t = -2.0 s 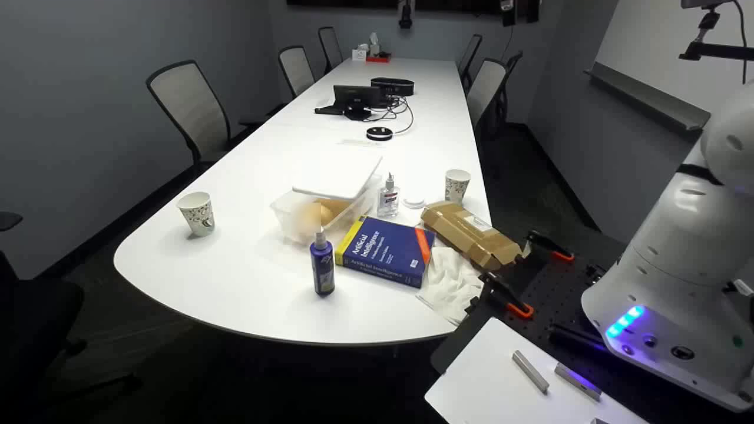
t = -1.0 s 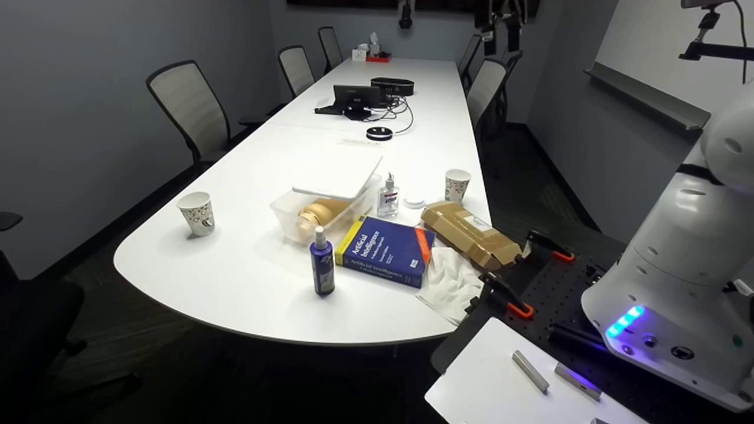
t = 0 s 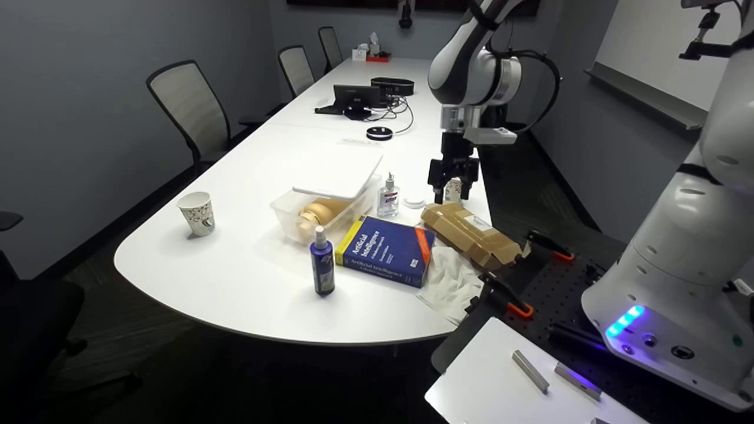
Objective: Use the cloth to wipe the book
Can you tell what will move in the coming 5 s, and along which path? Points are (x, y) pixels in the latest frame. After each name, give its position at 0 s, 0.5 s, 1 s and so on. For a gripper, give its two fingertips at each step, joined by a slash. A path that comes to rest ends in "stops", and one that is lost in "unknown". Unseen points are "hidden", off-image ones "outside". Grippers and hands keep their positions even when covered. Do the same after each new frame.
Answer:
white cloth: (449, 286) (449, 286) (449, 286) (448, 289) (445, 292) (447, 288) (450, 277) (445, 247) (432, 232) (414, 251) (402, 263)
gripper: (463, 199)/(440, 203) (465, 237)/(440, 238) (466, 263)/(440, 263) (461, 273)/(433, 276) (453, 276)/(439, 279) (454, 274)/(453, 274) (455, 256)/(454, 256) (450, 219)/(450, 219) (433, 204)/(433, 205) (413, 231)/(412, 231) (397, 247)/(397, 248)

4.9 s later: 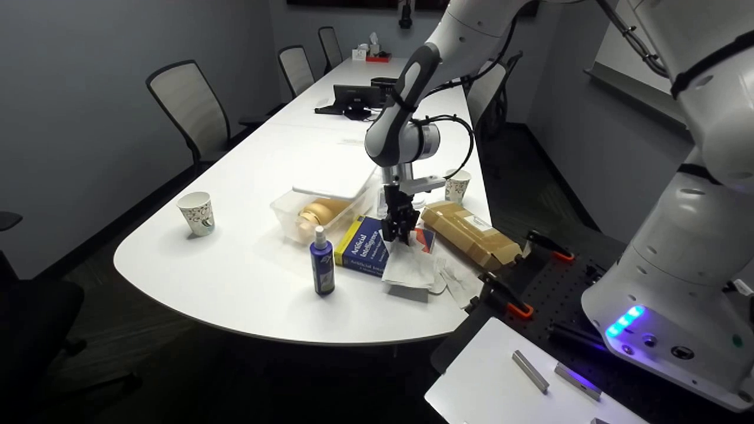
white cloth: (409, 263) (382, 264) (370, 253) (371, 245) (386, 244) (412, 253) (420, 268) (415, 273) (397, 268) (378, 265) (375, 260)
gripper: (405, 248)/(405, 248) (378, 249)/(378, 249) (366, 240)/(366, 241) (371, 230)/(371, 230) (387, 231)/(387, 231) (416, 238)/(416, 238) (426, 251)/(425, 251) (411, 253)/(410, 253) (394, 250)/(393, 250) (377, 248)/(377, 248) (374, 244)/(374, 244)

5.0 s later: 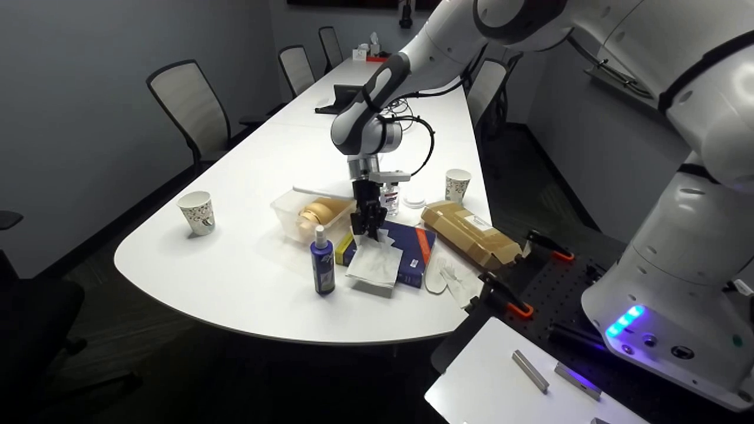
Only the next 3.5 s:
white cloth: (375, 260) (401, 254) (428, 247) (446, 250) (448, 272) (449, 286) stops
gripper: (374, 244)/(374, 244) (398, 242)/(398, 242) (424, 228)/(423, 228) (440, 224)/(440, 224) (453, 232)/(453, 232) (454, 237)/(442, 239) (460, 221)/(434, 224) (453, 184)/(426, 189)

